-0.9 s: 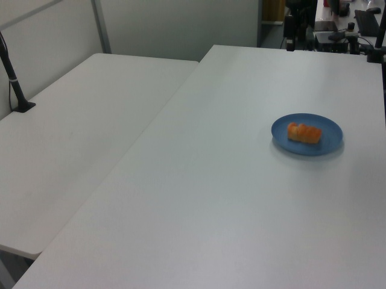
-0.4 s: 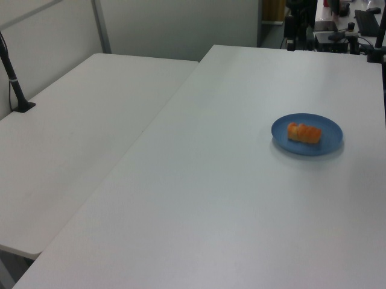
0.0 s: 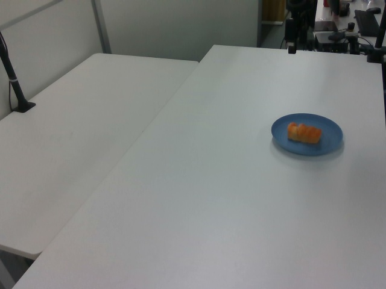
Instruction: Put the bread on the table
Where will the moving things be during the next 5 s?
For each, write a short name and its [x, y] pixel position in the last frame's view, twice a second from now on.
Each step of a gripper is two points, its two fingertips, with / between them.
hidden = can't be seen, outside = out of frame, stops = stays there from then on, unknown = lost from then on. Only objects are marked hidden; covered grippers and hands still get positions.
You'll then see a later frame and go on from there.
golden bread roll: [305, 133] [305, 133] [305, 133] [305, 133] [305, 132] [296, 106] [272, 96] [239, 132] [213, 178] [204, 196] [204, 199]
gripper: [303, 43]/[293, 54] [304, 81]/[297, 93] [310, 111]/[304, 123] [307, 123]/[303, 134] [306, 130]/[305, 132] [299, 106]/[299, 107] [274, 89]/[273, 90] [239, 128]/[239, 129] [215, 181]/[214, 182] [205, 192]/[203, 195] [207, 188]/[200, 200]

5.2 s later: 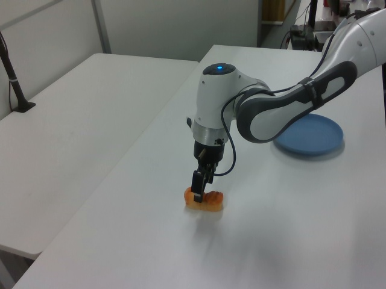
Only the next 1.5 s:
gripper: [208, 183]/[198, 200] [210, 148]/[199, 163] [263, 87]/[248, 99] [299, 62]/[284, 74]

